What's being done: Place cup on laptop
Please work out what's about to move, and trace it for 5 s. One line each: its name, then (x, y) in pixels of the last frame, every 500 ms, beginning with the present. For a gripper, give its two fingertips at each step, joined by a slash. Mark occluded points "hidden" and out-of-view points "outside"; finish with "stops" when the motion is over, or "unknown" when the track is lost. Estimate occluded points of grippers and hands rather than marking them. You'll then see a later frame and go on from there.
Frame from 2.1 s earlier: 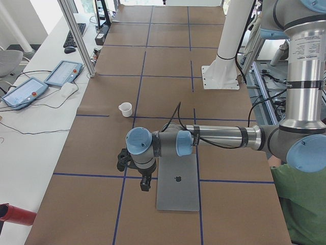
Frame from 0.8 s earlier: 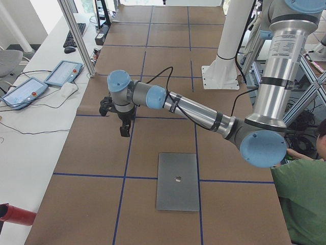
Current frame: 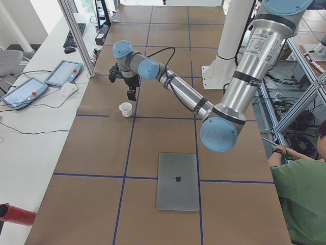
small white cup: (126, 109) (126, 109) (126, 109) (126, 109) (126, 109) (126, 109) (126, 108) (131, 113) (140, 121) (148, 130) (160, 147)
black robot gripper: (132, 101)/(134, 100) (125, 102)/(127, 102) (118, 104)/(120, 104) (111, 106)/(113, 106) (114, 109)/(116, 108) (116, 111)/(119, 110) (117, 110)/(119, 109) (122, 115)/(124, 114) (129, 124)/(131, 122) (137, 133)/(138, 131) (149, 152)/(150, 150)

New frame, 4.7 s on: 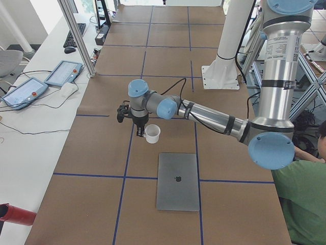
small white cup: (152, 134) (167, 158) (170, 165) (172, 170) (173, 175) stops
black robot gripper: (140, 137)/(142, 135) (156, 163)/(157, 161) (159, 171)/(160, 169) (161, 177)/(162, 175) (163, 183)/(164, 181) (165, 185)/(165, 182) (166, 186)/(167, 182) (160, 176)/(161, 172) (151, 166)/(152, 163) (146, 170)/(147, 166) (145, 178)/(146, 175)

